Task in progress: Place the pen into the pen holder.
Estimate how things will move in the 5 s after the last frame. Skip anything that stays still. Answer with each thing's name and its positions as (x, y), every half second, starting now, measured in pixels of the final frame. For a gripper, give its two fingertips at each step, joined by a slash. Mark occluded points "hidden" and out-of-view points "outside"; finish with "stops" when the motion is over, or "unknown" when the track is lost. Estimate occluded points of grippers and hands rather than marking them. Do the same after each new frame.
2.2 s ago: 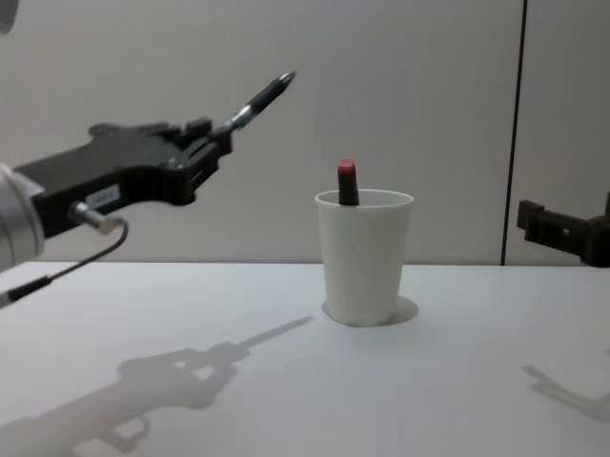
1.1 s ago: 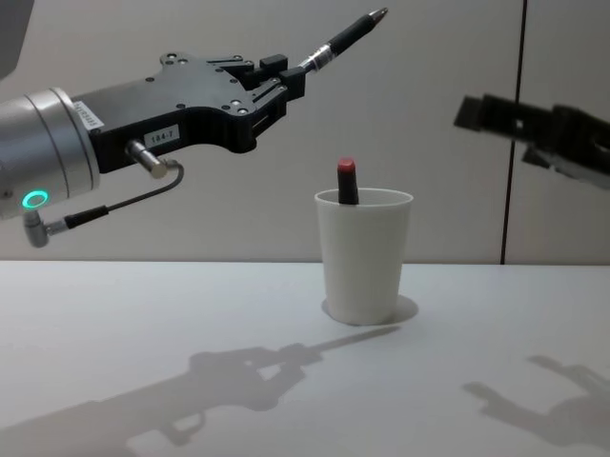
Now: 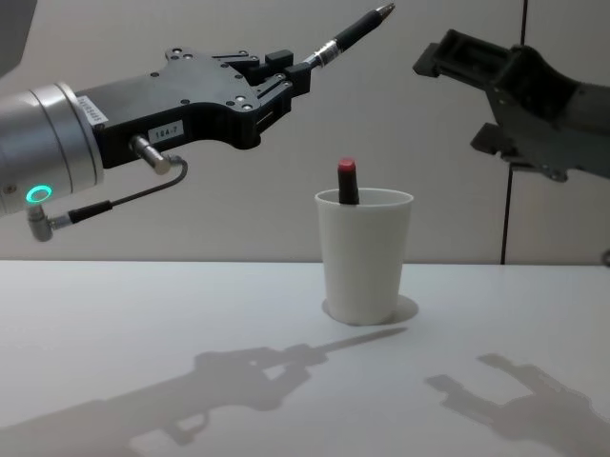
black and silver pen: (327, 52) (327, 52) (327, 52) (335, 53) (340, 51) (344, 49) stops
left gripper: (288, 61)/(305, 76) (288, 61)/(305, 76) (288, 61)/(305, 76) (295, 62)/(312, 78) (300, 60)/(317, 75) (304, 58)/(321, 73) stops
right gripper: (418, 63)/(476, 140) (388, 36)/(436, 132) (366, 4)/(410, 107) (357, 0)/(396, 96) (348, 0)/(387, 94) (339, 0)/(379, 90) (335, 0)/(371, 86) (333, 0)/(369, 84) (332, 2)/(369, 82) (336, 13)/(363, 69) (340, 24)/(357, 56)

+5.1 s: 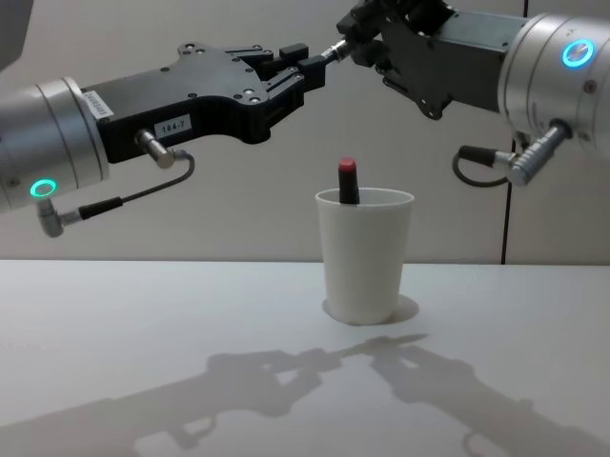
black and silver pen: (343, 47) (344, 48) (347, 50) (352, 43) (372, 18) (395, 0) (408, 2) (402, 21) (375, 69) (373, 80) (371, 92)
left gripper: (303, 55)/(320, 70) (303, 56)/(320, 71) (298, 51)/(329, 72) (286, 45)/(344, 84) (282, 43)/(347, 87) stops
right gripper: (341, 27)/(356, 53) (343, 27)/(355, 49) (345, 31)/(357, 54) (350, 21)/(363, 44) (381, 8)/(393, 18) (413, 0)/(425, 0) (426, 0)/(439, 0) (400, 7)/(414, 8) (370, 38)/(386, 44) (366, 54)/(383, 61) (363, 71)/(381, 77)

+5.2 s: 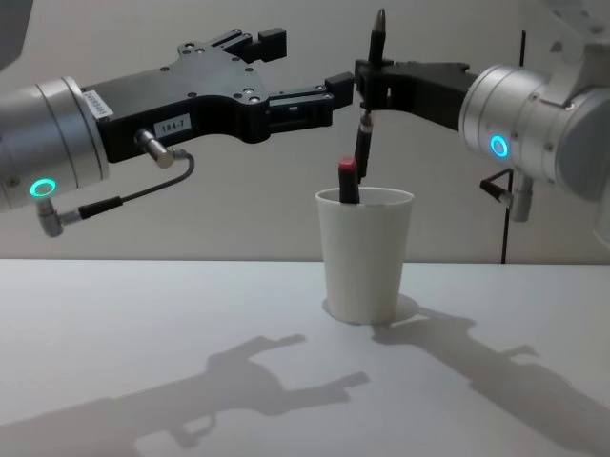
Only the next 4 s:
black and silver pen: (371, 96) (364, 113) (361, 138) (363, 176) (365, 214) (366, 237) stops
left gripper: (281, 43)/(348, 88) (281, 43)/(348, 88) (281, 43)/(348, 88) (281, 43)/(348, 88) (281, 43)/(348, 88) (281, 43)/(348, 88) (272, 61)/(341, 102) (253, 103)/(327, 139) (223, 148)/(302, 180)
right gripper: (361, 78)/(379, 84) (355, 95)/(373, 99) (349, 103)/(377, 105) (343, 97)/(396, 96) (337, 92)/(414, 86) (374, 75)/(454, 67) (420, 77)/(502, 70) (453, 126)/(537, 117) (491, 178)/(579, 168)

